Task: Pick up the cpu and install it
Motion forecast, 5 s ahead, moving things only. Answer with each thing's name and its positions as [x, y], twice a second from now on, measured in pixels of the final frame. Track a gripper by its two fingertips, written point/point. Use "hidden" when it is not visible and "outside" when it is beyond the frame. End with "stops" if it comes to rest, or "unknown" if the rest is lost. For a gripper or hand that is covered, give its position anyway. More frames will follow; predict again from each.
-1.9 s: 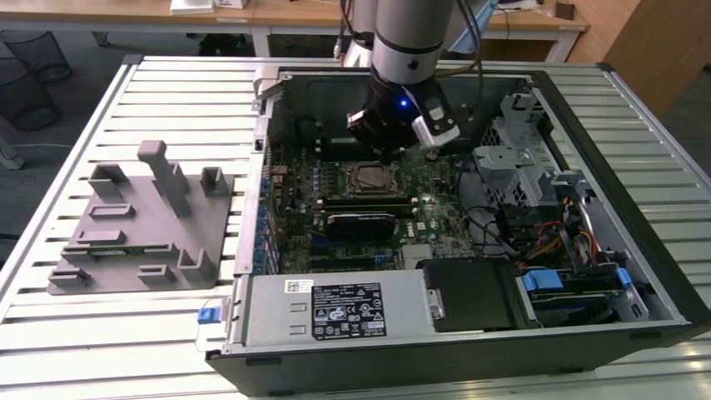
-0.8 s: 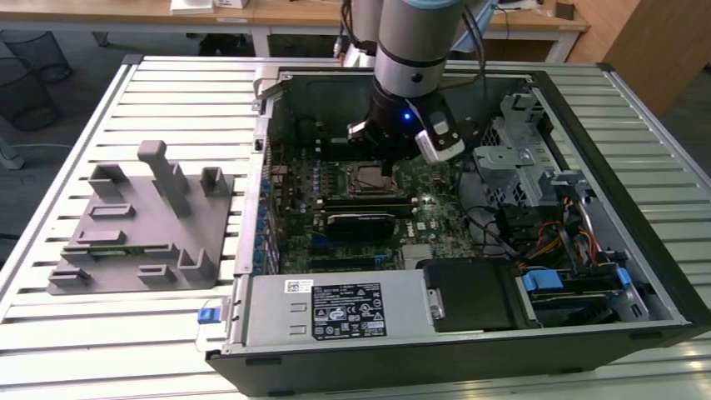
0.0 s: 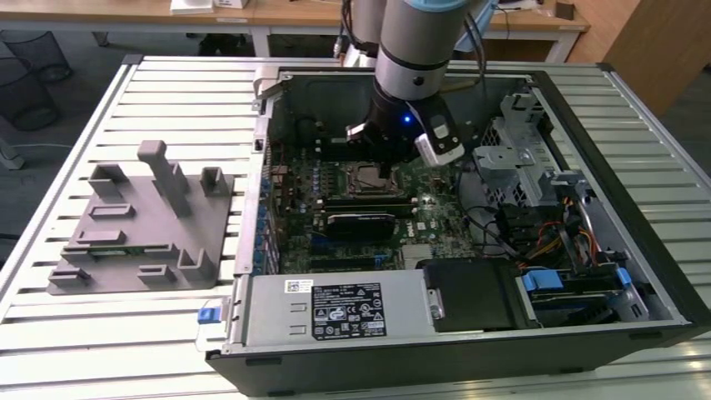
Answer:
gripper: [382, 179]/[382, 179] [382, 182]/[382, 182] [377, 183]/[377, 183] [375, 186]/[375, 186] [373, 189]/[373, 189] [370, 189]/[370, 189] [370, 190]/[370, 190] [369, 191]/[369, 191] [368, 192]/[367, 192] stops

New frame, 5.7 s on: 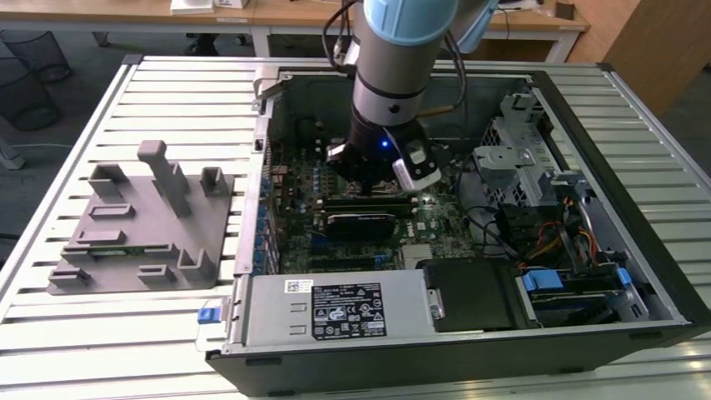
gripper: [365, 197]/[364, 197] [364, 198]/[364, 198] [362, 199]/[362, 199] [358, 200]/[358, 200] [357, 200]/[356, 200] [356, 200]/[355, 200] [355, 203]/[355, 203] [352, 202]/[352, 202] stops

